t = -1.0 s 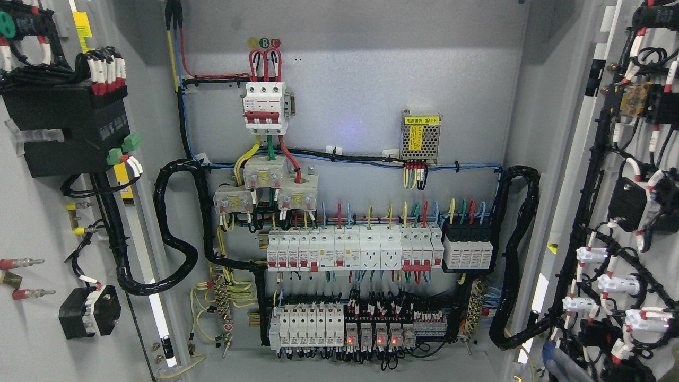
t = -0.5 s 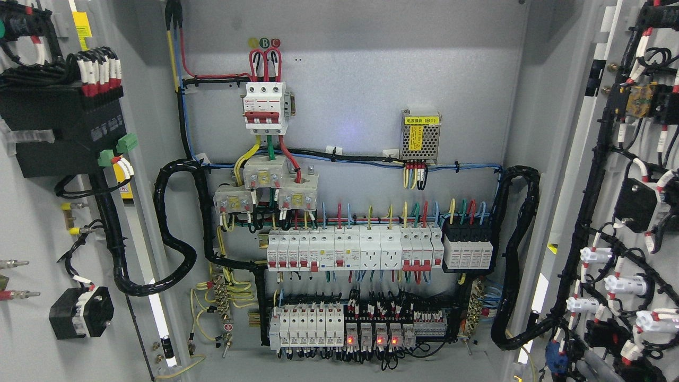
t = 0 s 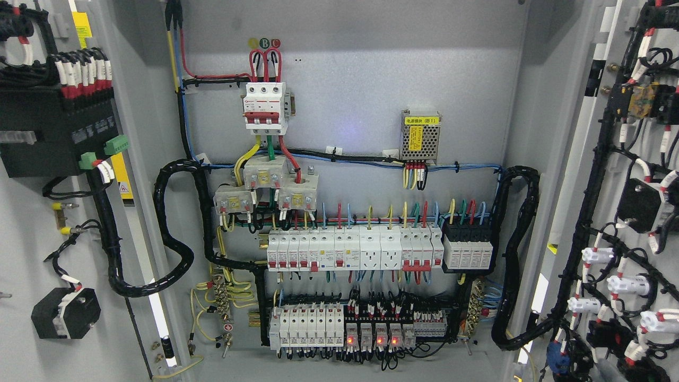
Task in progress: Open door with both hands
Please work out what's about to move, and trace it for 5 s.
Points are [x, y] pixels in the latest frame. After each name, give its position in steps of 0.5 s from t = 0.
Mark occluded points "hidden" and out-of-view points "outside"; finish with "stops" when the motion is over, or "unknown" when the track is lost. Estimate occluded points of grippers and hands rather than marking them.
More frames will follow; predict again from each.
gray cabinet door with black meter: [54, 193] [51, 195] [48, 198] [46, 200] stops

